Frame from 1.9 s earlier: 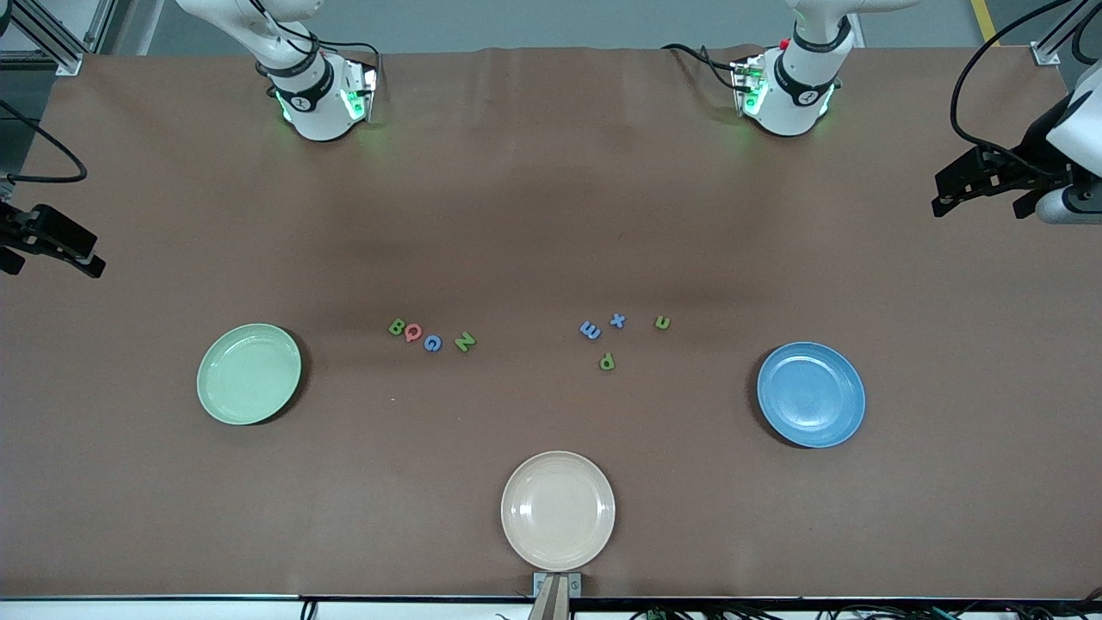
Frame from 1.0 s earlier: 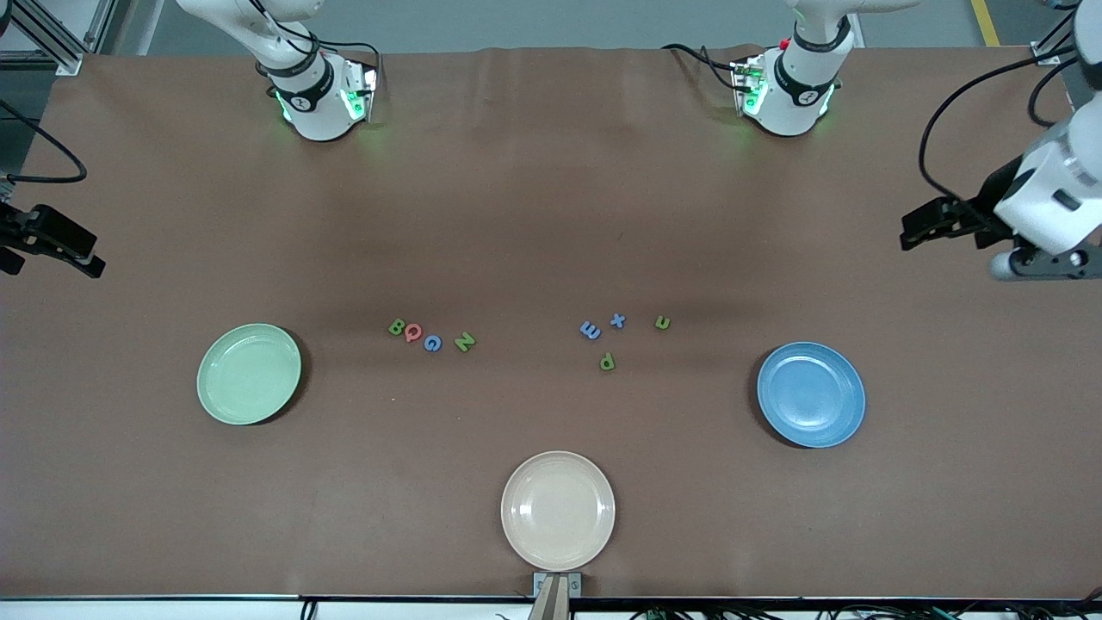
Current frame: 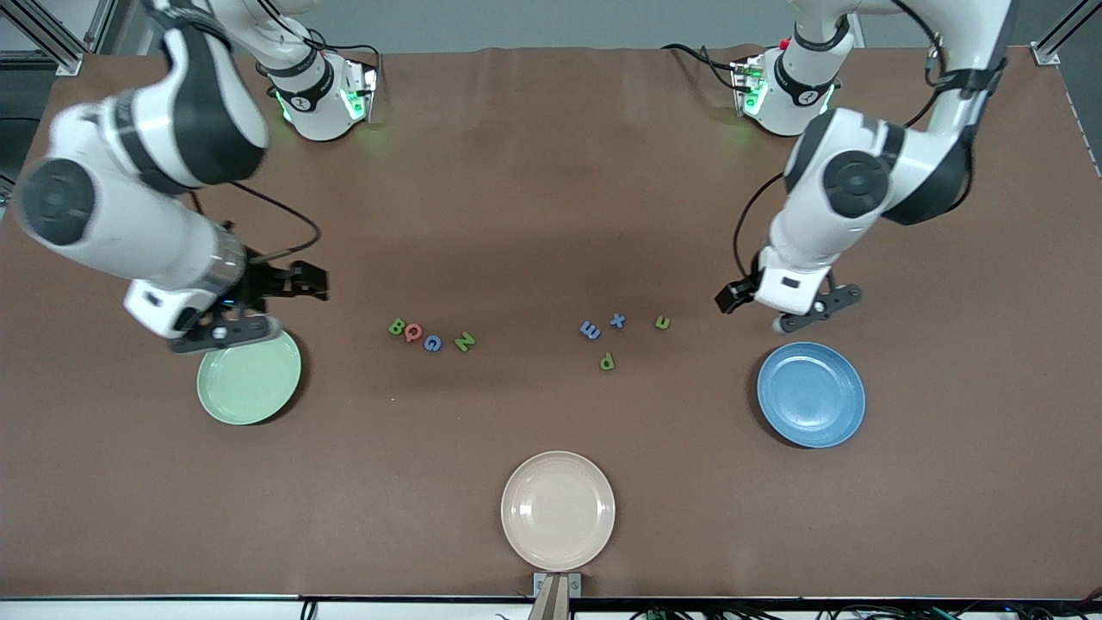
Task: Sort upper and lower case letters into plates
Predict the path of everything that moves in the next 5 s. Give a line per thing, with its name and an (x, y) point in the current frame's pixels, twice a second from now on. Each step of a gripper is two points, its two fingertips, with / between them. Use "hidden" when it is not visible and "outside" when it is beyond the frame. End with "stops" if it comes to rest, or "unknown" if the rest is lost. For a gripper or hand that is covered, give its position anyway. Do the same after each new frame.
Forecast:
green letter N: (465, 341) (465, 341) (465, 341) (465, 341) (465, 341) (465, 341) (416, 355) (269, 363) (206, 367) (211, 368) (234, 366)
green letter u: (663, 322) (663, 322) hidden hidden hidden hidden hidden (820, 389) stops
robot's left gripper: (728, 310)/(773, 288) (679, 331)/(708, 304) (664, 338)/(684, 312) (657, 333)/(671, 314) (659, 332)/(666, 322) (729, 373)/(737, 363) (817, 381)/(825, 370) (797, 386)/(819, 354) (686, 356)/(709, 318) (619, 349)/(635, 314) (614, 343)/(628, 311)
robot's right gripper: (271, 306)/(326, 294) (414, 319)/(460, 296) (442, 345)/(481, 320) (445, 352)/(482, 326) (451, 351)/(478, 332) (458, 349)/(471, 339) (418, 354)/(431, 345) (268, 362)/(284, 351) (224, 366)/(240, 357) (229, 369)/(244, 362) (224, 376)/(250, 363)

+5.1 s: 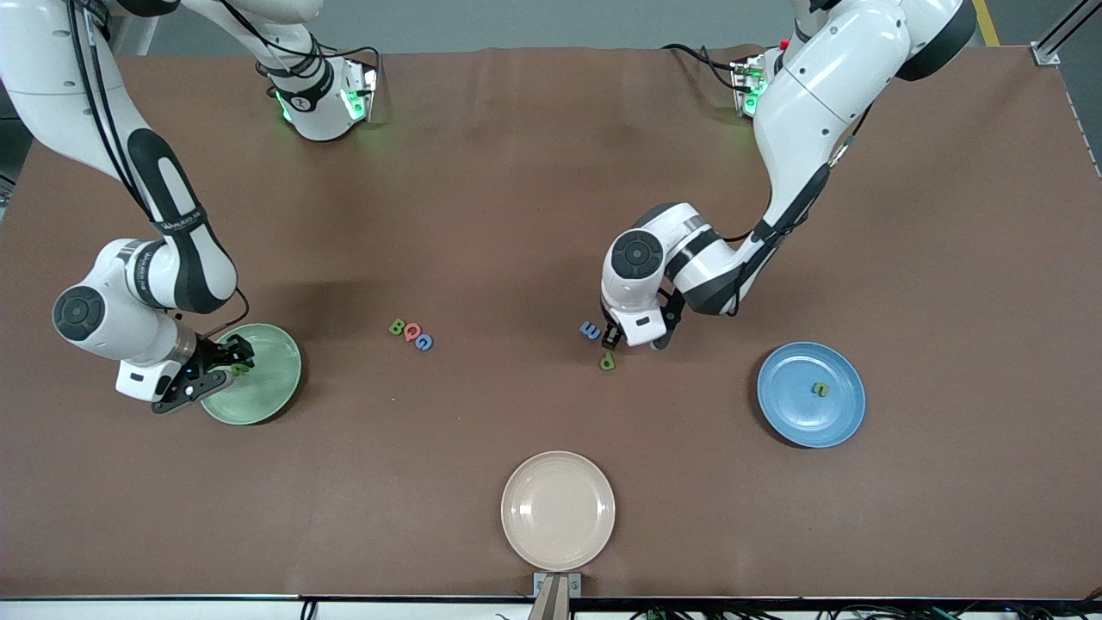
robot's left gripper: (612, 340)/(626, 308) (610, 331)/(620, 308) (623, 339)/(628, 328) (719, 392)/(725, 380) (801, 404)/(807, 392) (784, 412)/(802, 374) (669, 371)/(687, 338) (590, 343)/(610, 316) (584, 336)/(598, 318) (589, 341)/(601, 323) (595, 343)/(602, 333)
robot's right gripper: (218, 380)/(251, 363) (265, 376)/(309, 350) (380, 350)/(418, 319) (408, 352)/(443, 321) (412, 354)/(442, 323) (411, 358)/(432, 335) (414, 354)/(425, 342) (375, 365)/(388, 352) (232, 374)/(246, 360) (234, 380)/(247, 368) (244, 386)/(258, 375)

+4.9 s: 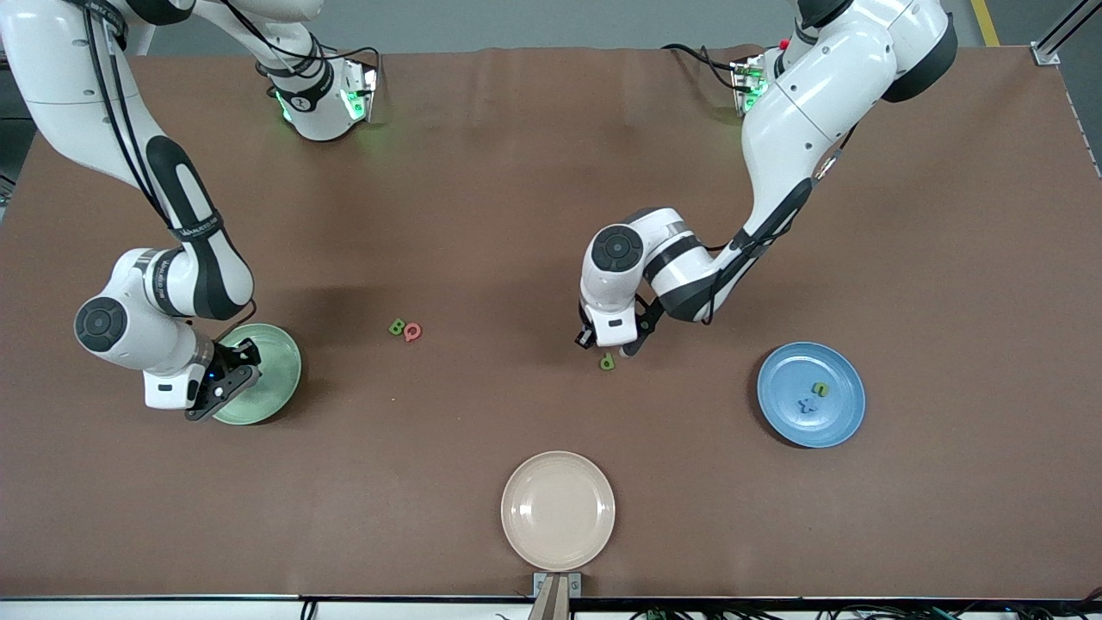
green letter p: (606, 362) (606, 362) (606, 362) (606, 362) (606, 362) hidden hidden hidden hidden hidden (804, 387)
robot's left gripper: (592, 338)/(599, 328) (678, 399)/(685, 388) (798, 425)/(806, 414) (774, 416)/(796, 384) (645, 372)/(668, 346) (599, 374)/(621, 351) (598, 375)/(613, 360) (613, 385)/(622, 375) (732, 417)/(743, 407) (806, 399)/(824, 384) (830, 415)/(871, 385)
robot's right gripper: (243, 384)/(257, 373) (241, 393)/(262, 376) (251, 373)/(293, 347) (349, 343)/(392, 319) (394, 344)/(430, 314) (403, 349)/(433, 316) (397, 353)/(425, 319) (394, 352)/(421, 319) (396, 352)/(423, 318) stops

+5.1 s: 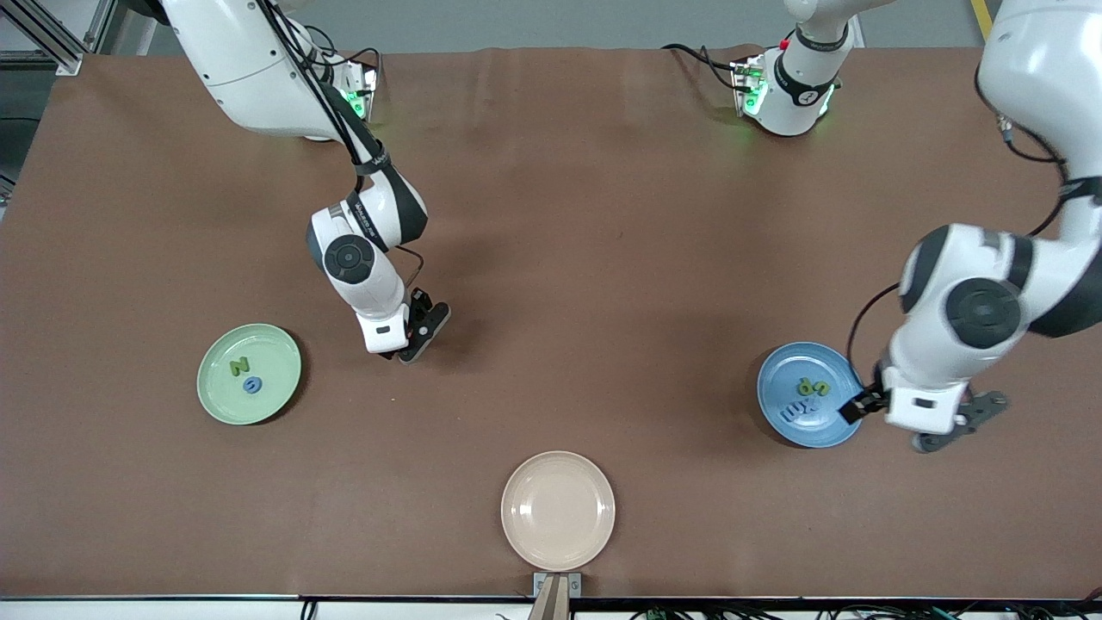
robot's left gripper: (854, 416)/(900, 387) (939, 379)/(998, 351) (950, 303)/(1020, 281) (953, 236)/(1029, 222) (929, 229)/(1004, 219) (930, 226)/(1004, 217) (930, 226)/(1004, 217) (931, 225)/(1006, 216) (958, 218)/(1033, 209) stops
robot's right gripper: (403, 350)/(423, 324) (405, 347)/(418, 331) (406, 347)/(418, 331) (376, 357)/(390, 340) (273, 378)/(287, 360) (238, 369)/(253, 354) (253, 358)/(269, 345) (248, 361)/(269, 345) (249, 359)/(294, 339) (324, 332)/(370, 339) (350, 323)/(391, 341)

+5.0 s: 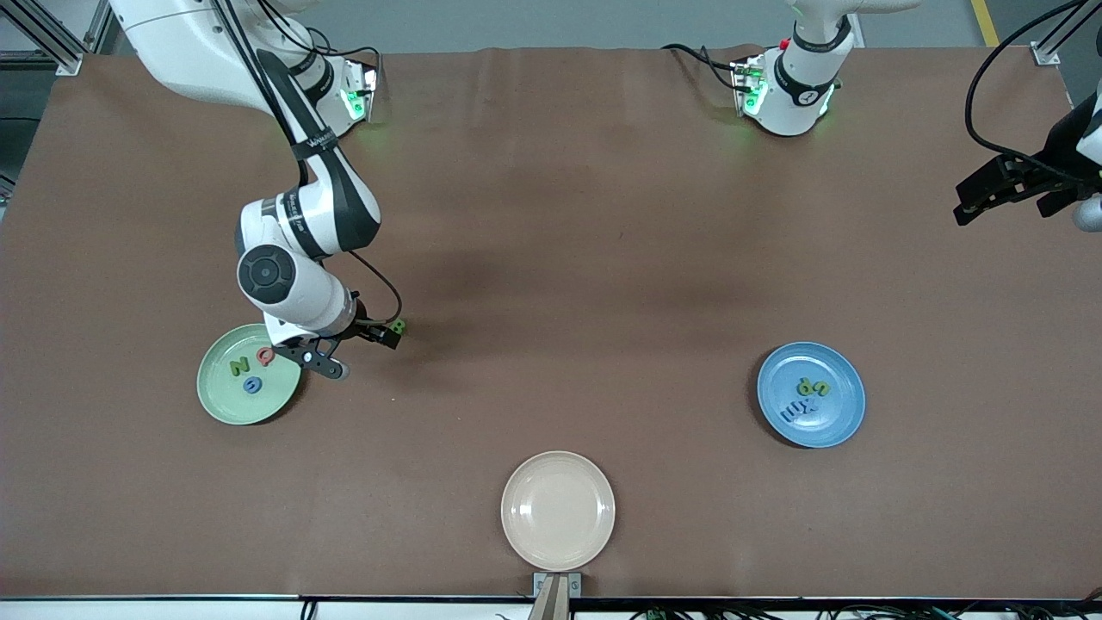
green letter B: (398, 327) hidden hidden (398, 327) (398, 327) (398, 327) (398, 327) (356, 340) (288, 361) (265, 375) (269, 379)
robot's right gripper: (350, 323)/(391, 341) (367, 316)/(407, 334) (370, 306)/(409, 324) (371, 309)/(409, 327) (379, 316)/(410, 330) (386, 321)/(408, 330) (394, 325)/(405, 329) (372, 332)/(385, 335) (287, 359)/(300, 359) (267, 376)/(280, 375) (264, 376)/(277, 376)

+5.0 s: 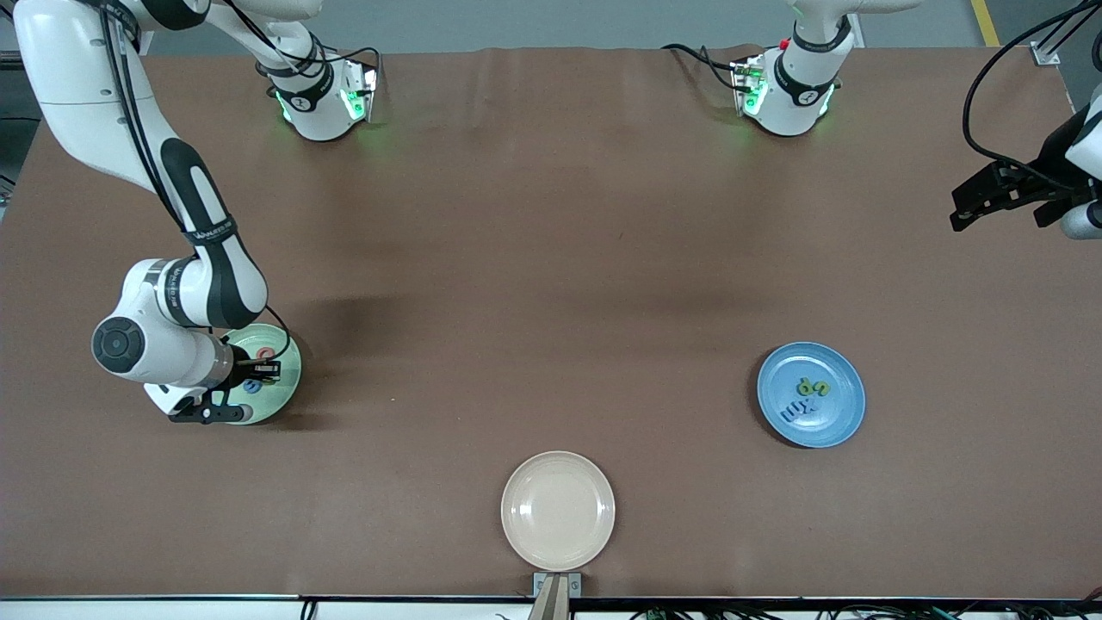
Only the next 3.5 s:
robot's left gripper: (956, 226)/(1034, 222) (960, 226)/(1038, 221) (949, 232)/(1025, 228) (892, 327)/(955, 324) (876, 367)/(932, 364) (871, 370)/(926, 367) (876, 373)/(932, 370) (900, 337)/(963, 334)
robot's right gripper: (265, 376)/(278, 376) (245, 367)/(280, 366) (158, 291)/(214, 289) (108, 230)/(171, 228) (54, 215)/(125, 213) (48, 240)/(119, 239) stops

